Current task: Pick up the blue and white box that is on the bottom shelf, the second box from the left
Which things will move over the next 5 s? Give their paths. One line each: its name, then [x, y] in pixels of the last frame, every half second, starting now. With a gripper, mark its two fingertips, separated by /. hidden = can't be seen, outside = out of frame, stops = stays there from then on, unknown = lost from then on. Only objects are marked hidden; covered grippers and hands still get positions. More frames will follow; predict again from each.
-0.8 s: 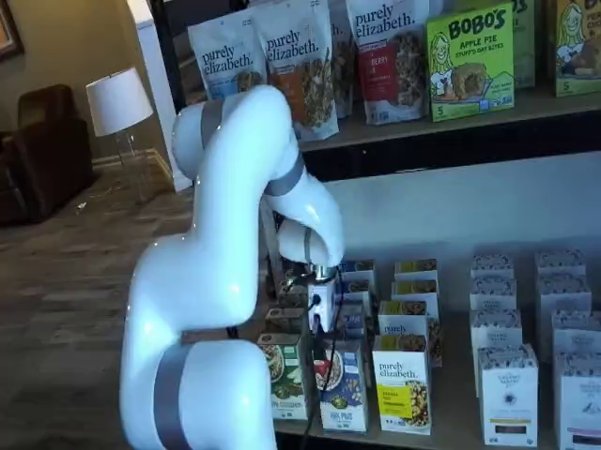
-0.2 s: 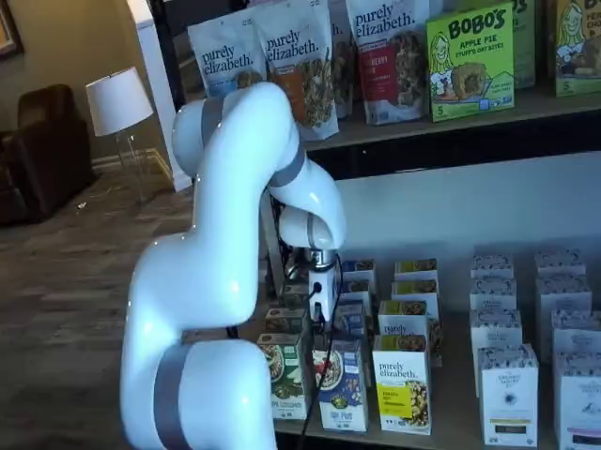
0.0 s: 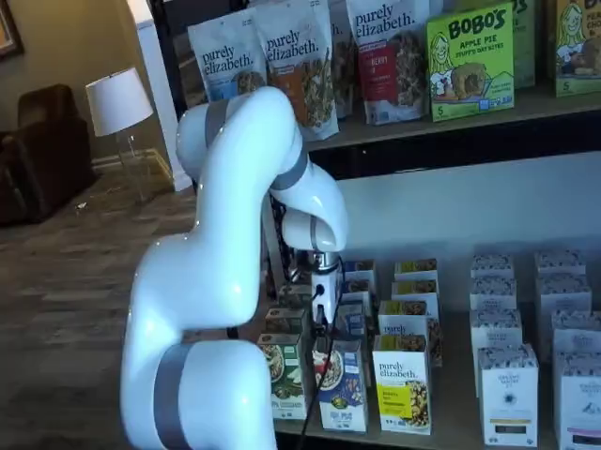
gripper: [325, 349]/[333, 325] [332, 350]/[339, 326] [334, 353]/[341, 330] [335, 355]/[341, 332] [335, 363]/[342, 340] [335, 369]/[342, 347] [335, 373]/[342, 351] [336, 373]/[342, 355] [336, 376]/[341, 357] [335, 378]/[341, 359] [337, 378]/[341, 363]

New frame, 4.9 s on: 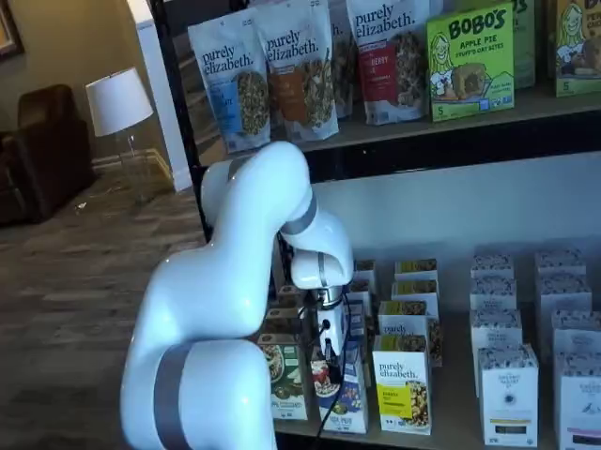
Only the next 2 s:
blue and white cereal box: [340, 388] [337, 391] [333, 393] [329, 396] [323, 398]
gripper: [337, 378]/[341, 363] [336, 377]/[340, 362] [329, 377]/[333, 361] [323, 375]/[327, 361] [316, 375]/[321, 360]

